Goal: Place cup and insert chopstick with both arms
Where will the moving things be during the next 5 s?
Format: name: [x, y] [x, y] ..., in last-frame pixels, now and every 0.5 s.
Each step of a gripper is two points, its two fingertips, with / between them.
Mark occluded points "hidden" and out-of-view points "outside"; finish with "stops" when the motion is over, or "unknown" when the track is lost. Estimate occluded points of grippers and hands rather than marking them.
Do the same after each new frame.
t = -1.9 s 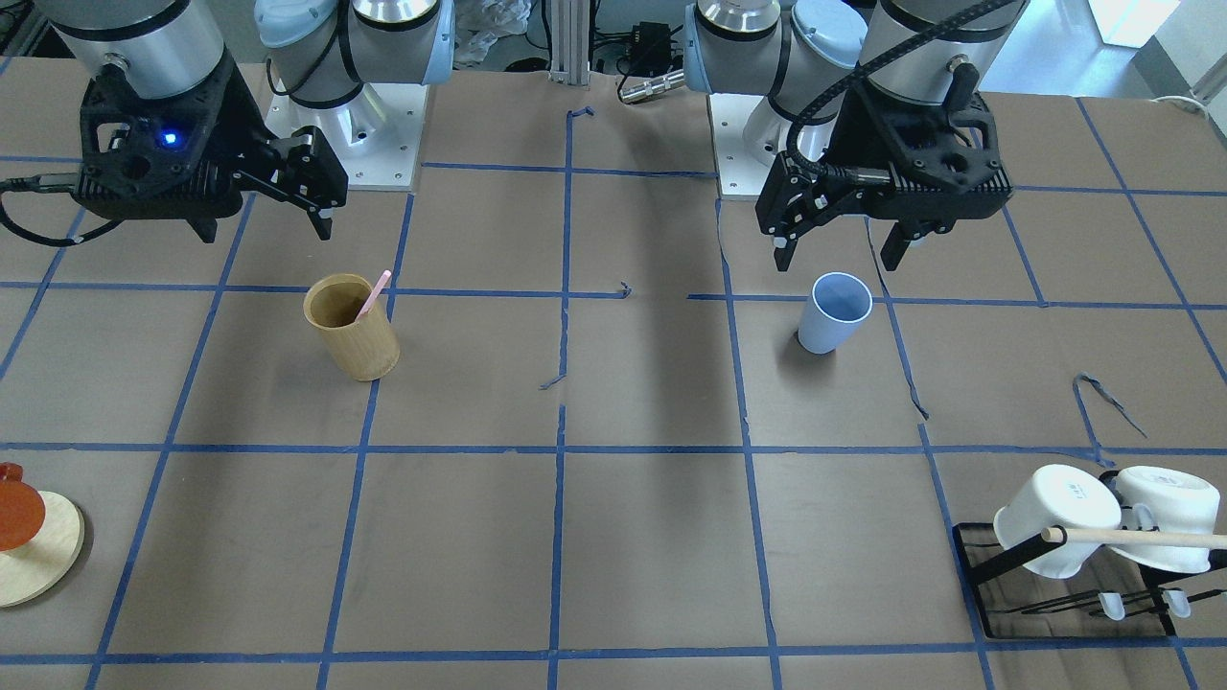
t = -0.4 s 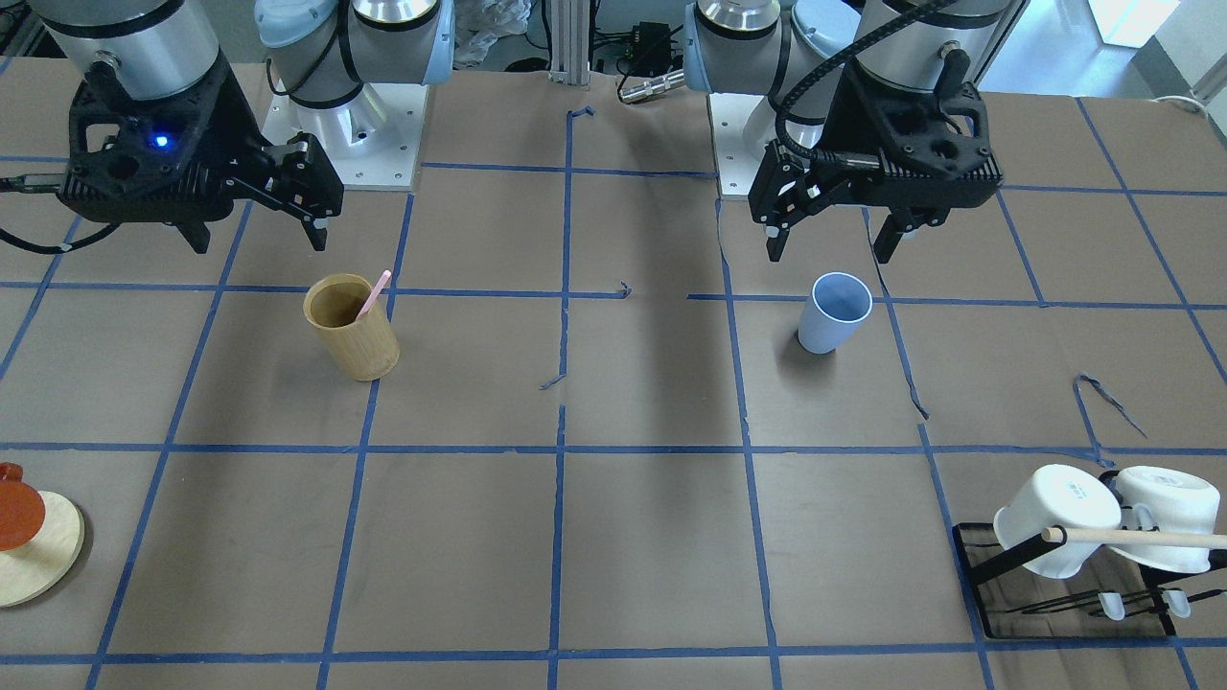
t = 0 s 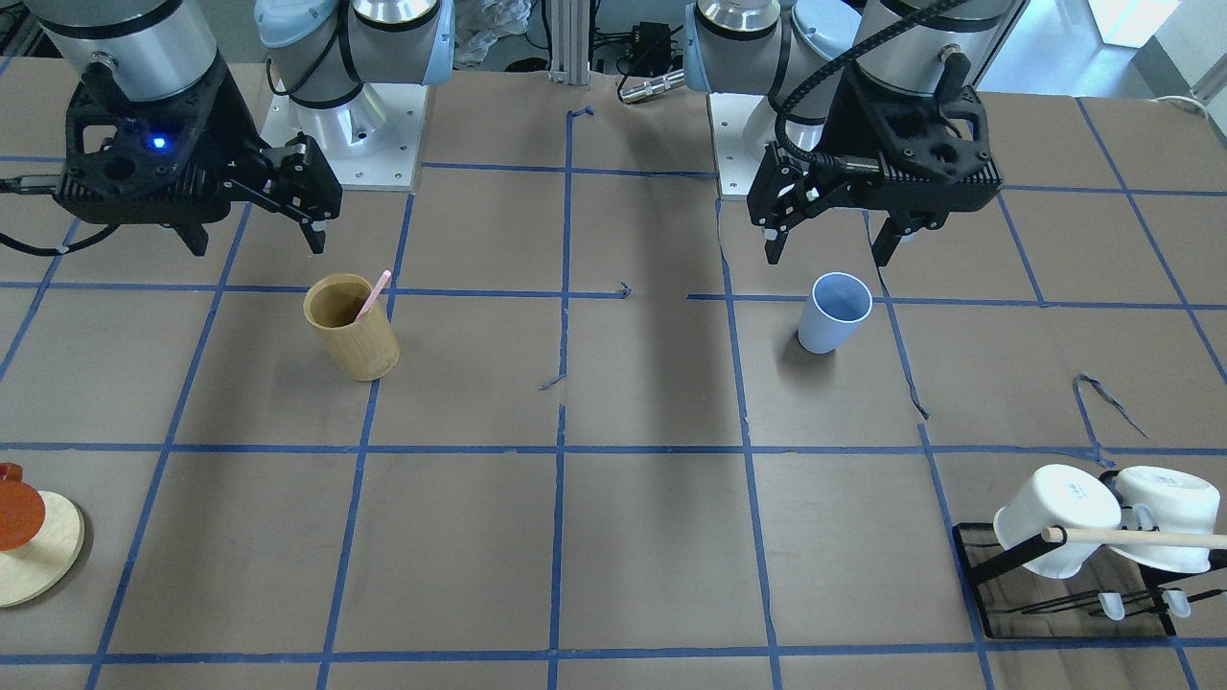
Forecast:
robot's left gripper: [873, 259]/[775, 258] [871, 262]/[774, 260] [868, 262]/[771, 260] [868, 260]/[771, 258] [870, 252]/[773, 250] [868, 237]/[773, 236] [872, 237]/[777, 234] [888, 245]/[792, 236] [948, 270]/[860, 257] [954, 306]/[881, 300] [916, 305]/[853, 301]
robot's right gripper: [317, 247]/[208, 249] [315, 252]/[206, 253] [313, 260]/[208, 254] [293, 279]/[203, 251] [286, 265]/[205, 233] [315, 272]/[254, 234] [370, 295]/[326, 246] [390, 318]/[356, 263] [397, 316]/[370, 265] [402, 301]/[393, 281] [398, 293]/[397, 289]

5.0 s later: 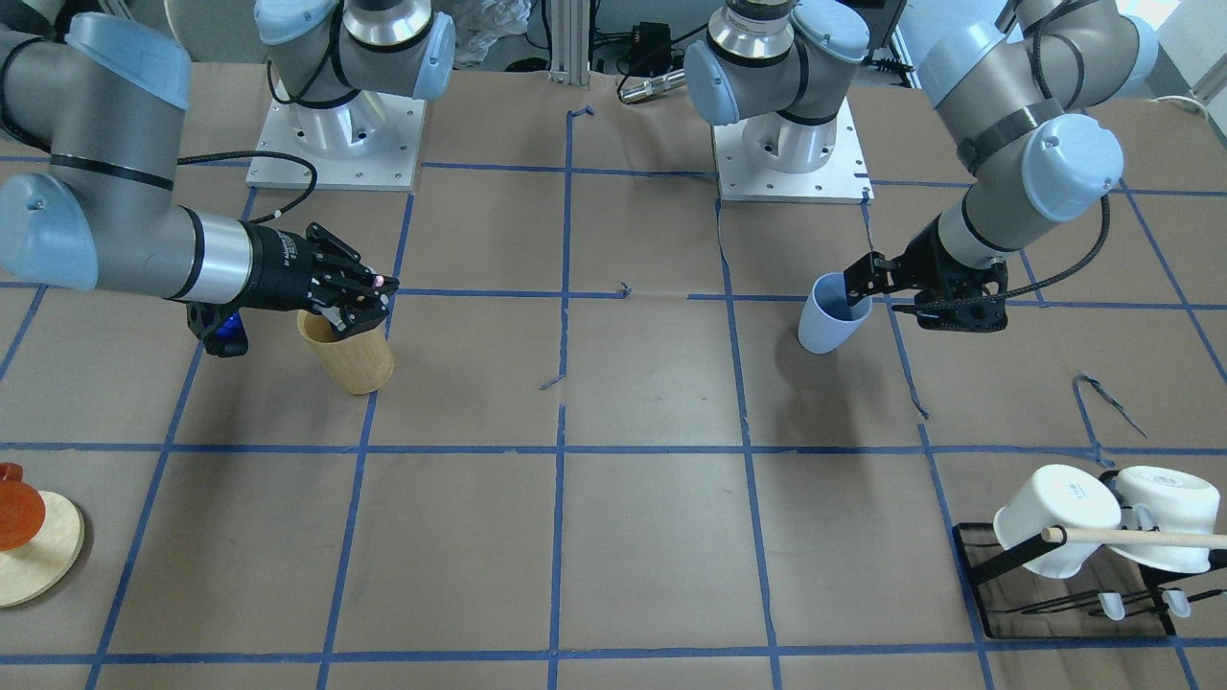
light blue cup: [834, 312] [832, 313] [814, 317] [797, 321] [757, 322] [650, 316] [593, 314] [584, 316] stops
pink chopstick: [359, 322] [355, 318] [344, 303] [334, 289] [325, 277] [320, 271] [317, 269] [313, 270] [311, 268] [320, 260] [416, 247]
robot's left gripper: [914, 304]/[851, 300] [899, 293]/[840, 289] [881, 290]/[845, 288] [858, 302]/[854, 302] [770, 306]/[767, 306] [645, 292]/[642, 292] [604, 288]/[600, 288] [600, 289]/[596, 289] [607, 285]/[585, 286] [676, 271]/[603, 268] [830, 260]/[745, 247]
robot's right gripper: [398, 293]/[397, 289] [392, 278]/[391, 274] [382, 246]/[380, 241] [380, 237]/[378, 232] [369, 236]/[368, 232] [366, 233]/[365, 228] [362, 233]/[361, 228] [361, 235]/[360, 230] [357, 235]/[356, 230] [361, 223]/[360, 218] [456, 188]/[454, 183]

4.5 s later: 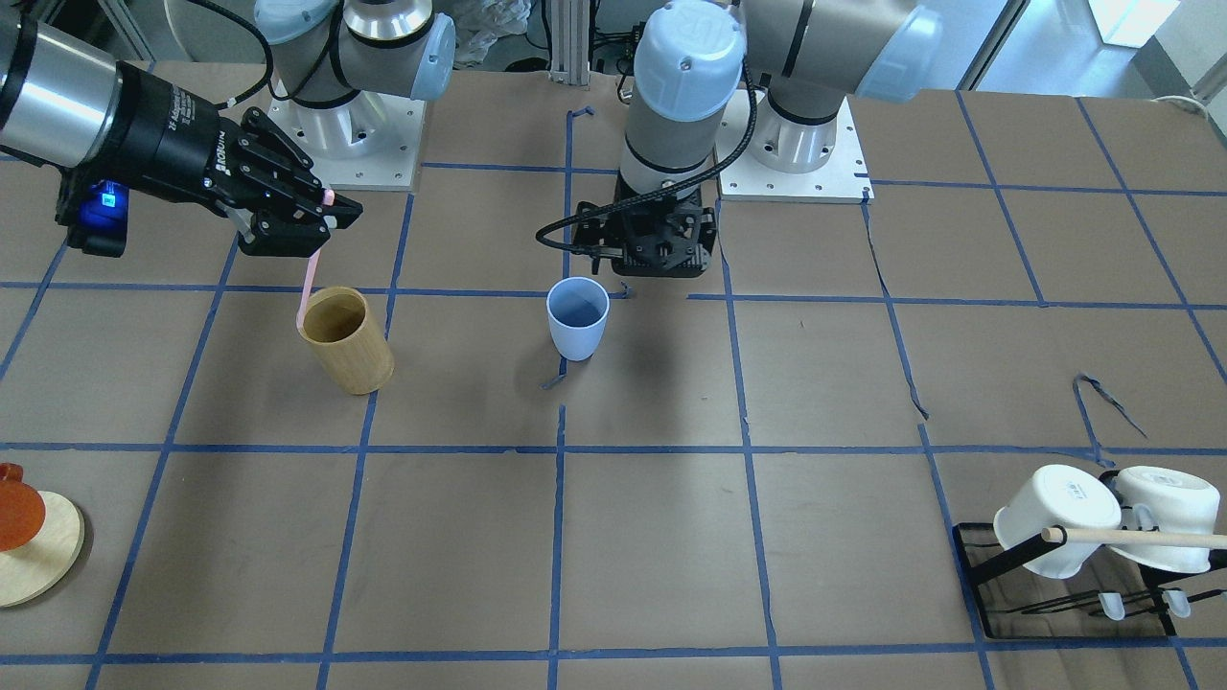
pink chopstick: [314, 261] [409, 247] [505, 234] [589, 226] [590, 258] [592, 289] [598, 299] [606, 303] stops
robot's left gripper: [668, 271]/[596, 269] [822, 261]/[737, 249] [885, 231]/[794, 222] [894, 257]/[797, 247] [896, 260]/[800, 255] [891, 262]/[795, 261] [889, 263]/[794, 262] [888, 263]/[793, 262] [872, 260]/[779, 260] stops
robot's right gripper: [359, 224]/[358, 220] [447, 191]/[445, 186] [575, 163]/[573, 158] [631, 175]/[629, 172] [632, 192]/[630, 189] [633, 210]/[626, 196] [634, 231]/[607, 178] [593, 250]/[563, 195] [490, 281]/[432, 236] [362, 265]/[277, 244] [283, 228]/[188, 204]

